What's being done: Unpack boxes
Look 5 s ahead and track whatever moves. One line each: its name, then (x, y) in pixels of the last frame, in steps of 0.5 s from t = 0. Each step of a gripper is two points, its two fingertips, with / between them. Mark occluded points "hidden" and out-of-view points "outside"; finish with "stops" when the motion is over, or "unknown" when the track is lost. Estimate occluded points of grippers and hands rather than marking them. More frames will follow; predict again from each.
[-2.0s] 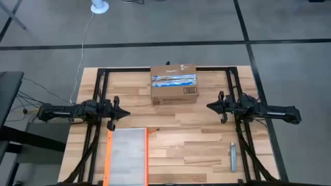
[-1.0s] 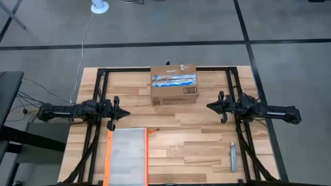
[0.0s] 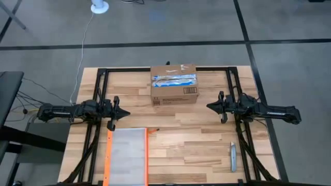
right gripper: (206, 106)/(206, 105) (206, 106)/(206, 105) (207, 104)/(207, 102) (211, 110)/(211, 109) (213, 129)/(213, 127) (225, 147)/(221, 143) (234, 155)/(224, 150) (236, 158)/(226, 155) (236, 159)/(229, 156) (235, 159)/(228, 157) (234, 159)/(228, 158)

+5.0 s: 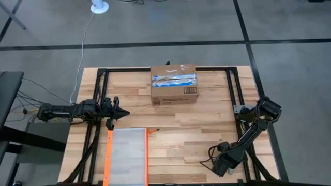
cardboard box with blue tape: (174, 85) (174, 85) (174, 85) (174, 85) (173, 86) (173, 90) (168, 100) (164, 106) (164, 105) stops
gray utility knife: (231, 159) (230, 161) hidden hidden (197, 116) (201, 110) (204, 107) (200, 103) (196, 103) (195, 109) (198, 129)
left gripper: (130, 114)/(130, 112) (130, 114)/(130, 112) (128, 111)/(128, 110) (141, 103)/(140, 100) (150, 98)/(150, 94) (157, 100)/(156, 96) (155, 108)/(155, 104) (144, 113)/(144, 109) (139, 109)/(139, 106) (140, 103)/(139, 100) (141, 113)/(141, 108)
right gripper: (234, 159)/(228, 158) (233, 161)/(227, 160) (220, 154)/(215, 151) (204, 134)/(205, 131) (197, 119)/(200, 116) (201, 113)/(204, 110) (203, 110)/(207, 107) (200, 106)/(203, 103) (196, 107)/(199, 103) (196, 112)/(199, 108) (199, 132)/(201, 128)

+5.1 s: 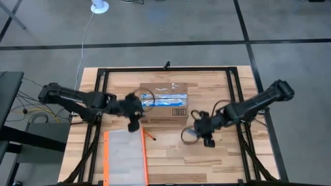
gray utility knife: (198, 134) (189, 146) (182, 149) (182, 150) (183, 150) (182, 150) (184, 147) (188, 142) (190, 136) hidden hidden
left gripper: (141, 116)/(141, 111) (140, 141)/(142, 132) (148, 148)/(152, 136) (164, 152)/(170, 140) (176, 154)/(182, 143) (177, 151)/(180, 145) (179, 147)/(180, 143) (180, 142)/(181, 138) (179, 136)/(181, 131) (181, 135)/(183, 133) (175, 137)/(176, 135)
right gripper: (199, 137)/(201, 133) (190, 149)/(191, 144) (185, 153)/(186, 145) (191, 156)/(193, 146) (211, 165)/(214, 153) (212, 163)/(216, 151) (209, 159)/(214, 148) (201, 151)/(208, 142) (191, 142)/(199, 136) (186, 134)/(193, 128) (185, 136)/(191, 131)

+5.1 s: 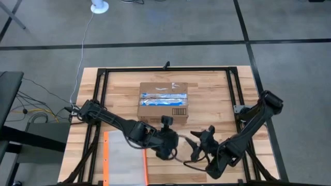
gray utility knife: hidden (156, 149) (156, 149) (155, 149) (155, 148) (155, 148) hidden (164, 141) stops
left gripper: (173, 137)/(175, 135) (160, 146)/(164, 137) (158, 149)/(157, 141) (159, 148)/(153, 142) (158, 149)/(152, 145) (158, 148)/(153, 145) (158, 148)/(154, 144) (163, 144)/(160, 140) (164, 143)/(161, 138) (163, 144)/(162, 139) (164, 145)/(163, 141)
right gripper: (185, 137)/(190, 132) (192, 143)/(197, 137) (194, 143)/(199, 137) (194, 139)/(200, 133) (195, 137)/(200, 130) (195, 136)/(201, 129) (196, 135)/(201, 129) (195, 134)/(201, 128) (194, 136)/(200, 129) (195, 138)/(200, 132) (197, 141)/(202, 134)

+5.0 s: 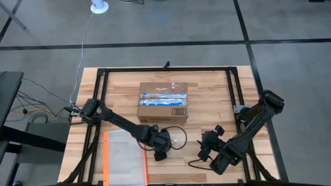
gray utility knife: (164, 143) (175, 124) (185, 105) (190, 97) (190, 96) (191, 96) (189, 103) (187, 108) stops
left gripper: (164, 145)/(163, 141) (175, 127)/(174, 122) (185, 108)/(186, 104) (190, 100)/(191, 97) (190, 100)/(191, 96) (190, 101)/(191, 97) (188, 108)/(189, 103) (186, 113)/(187, 108) (185, 111)/(186, 105) (183, 114)/(185, 107) (182, 114)/(185, 105)
right gripper: (197, 141)/(202, 134) (193, 128)/(199, 123) (188, 116)/(195, 112) (186, 112)/(194, 107) (186, 112)/(193, 106) (186, 112)/(193, 106) (187, 113)/(193, 106) (187, 113)/(193, 105) (184, 109)/(188, 100) (180, 110)/(183, 102) (180, 108)/(183, 101)

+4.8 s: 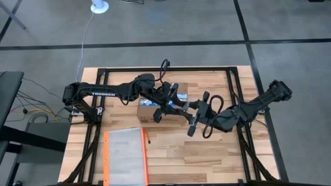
gray utility knife: (185, 108) (190, 103) (187, 101) (184, 103) (183, 106) (183, 109) (184, 108) (187, 101) (185, 95) (185, 91) (185, 91)
left gripper: (184, 114)/(186, 107) (180, 113)/(182, 102) (180, 112)/(182, 100) (181, 114)/(182, 103) (179, 119)/(181, 108) (179, 122)/(180, 112) (182, 120)/(182, 111) (184, 110)/(184, 104) (184, 105)/(183, 99) (184, 101)/(184, 96) (186, 100)/(185, 95)
right gripper: (179, 110)/(183, 103) (182, 106)/(185, 98) (180, 106)/(183, 96) (177, 108)/(179, 98) (176, 113)/(178, 102) (176, 116)/(178, 105) (177, 115)/(178, 104) (180, 107)/(180, 94) (186, 95)/(187, 84) (181, 99)/(184, 88) (181, 93)/(184, 89)

